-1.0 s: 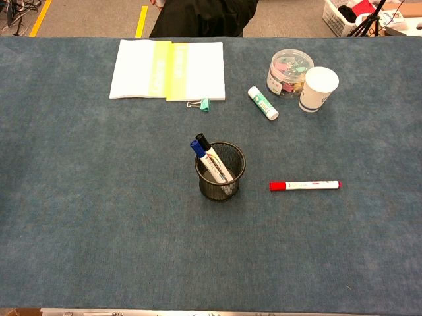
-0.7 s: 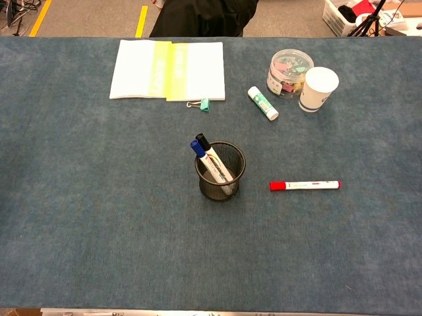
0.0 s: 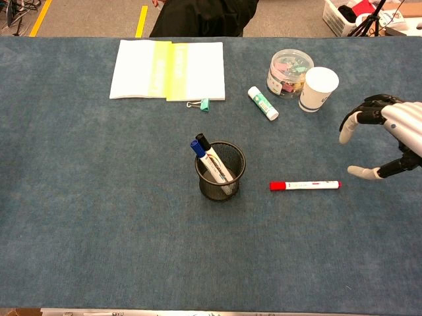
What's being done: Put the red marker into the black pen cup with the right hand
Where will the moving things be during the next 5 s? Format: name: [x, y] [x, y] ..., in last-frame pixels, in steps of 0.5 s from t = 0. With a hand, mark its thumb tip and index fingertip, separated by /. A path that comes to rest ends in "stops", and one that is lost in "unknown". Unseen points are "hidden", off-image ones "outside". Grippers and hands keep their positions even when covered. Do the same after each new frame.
red marker: [305, 186] [305, 186] [305, 186] [303, 186] [303, 187] [302, 178] [279, 141] [234, 131] [212, 165] [205, 164] [206, 168]
right robot hand: [349, 169]/[343, 142] [316, 186]/[307, 164] [285, 182]/[278, 171] [280, 189]/[272, 180] [280, 194]/[272, 184] [284, 191]/[278, 184] [265, 150]/[260, 138] [224, 132]/[219, 117] [200, 165]/[196, 151] [206, 167]/[181, 114] [270, 112]/[243, 67]

